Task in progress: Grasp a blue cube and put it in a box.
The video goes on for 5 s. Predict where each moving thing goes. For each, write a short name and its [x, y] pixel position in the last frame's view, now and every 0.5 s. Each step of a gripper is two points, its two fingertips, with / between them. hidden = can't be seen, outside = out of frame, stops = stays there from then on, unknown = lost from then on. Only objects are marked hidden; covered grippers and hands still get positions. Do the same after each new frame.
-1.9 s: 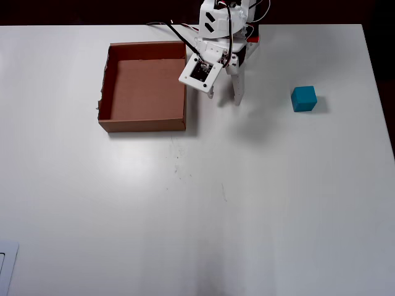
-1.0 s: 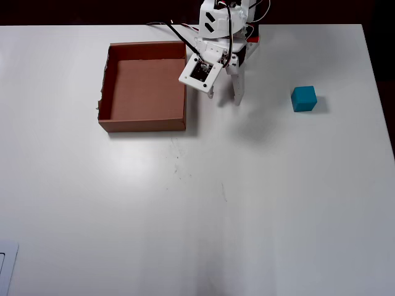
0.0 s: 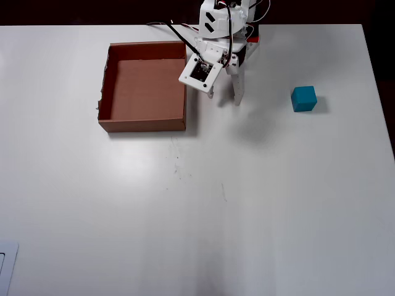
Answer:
gripper: [216, 96]/[221, 101] [221, 94]/[228, 99] [222, 94]/[231, 100] [224, 86]/[233, 92] [242, 66]/[255, 71] [257, 62]/[278, 68] [273, 76]/[298, 81] [279, 94]/[298, 99] [286, 100]/[304, 104] [291, 101]/[304, 104] [297, 102]/[303, 103]

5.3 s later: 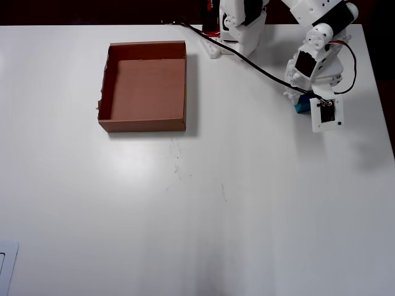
blue cube: [307, 100] [305, 100] [304, 99] [272, 99] [235, 99] [192, 78] [163, 68] [154, 74] [160, 82] [164, 86] [165, 86]
gripper: [297, 102]/[301, 102] [296, 101]/[298, 101] [293, 100]/[295, 101] [273, 98]/[275, 99] [229, 94]/[230, 96] [186, 70]/[186, 72] [158, 57]/[158, 59] [151, 70]/[150, 71] [160, 79]/[159, 80] [162, 82]/[162, 83] [162, 81]/[160, 94]

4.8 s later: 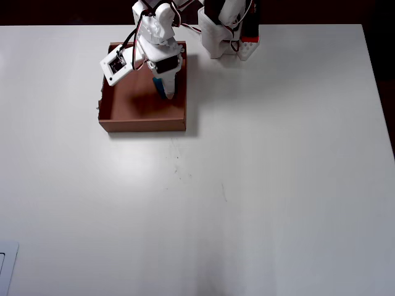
gripper: [162, 81]/[161, 88] [161, 81]/[158, 99] [145, 76]/[142, 94] [159, 77]/[161, 86] [192, 80]/[196, 85] [223, 84]/[225, 85] [232, 87]/[233, 87] [234, 91]/[235, 91] [233, 94]/[235, 94] stops

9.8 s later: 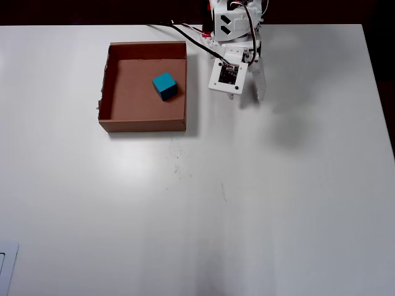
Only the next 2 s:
gripper: [235, 96]/[243, 100] [235, 96]/[242, 100] [231, 97]/[238, 100] [224, 97]/[231, 101] [234, 95]/[241, 99]

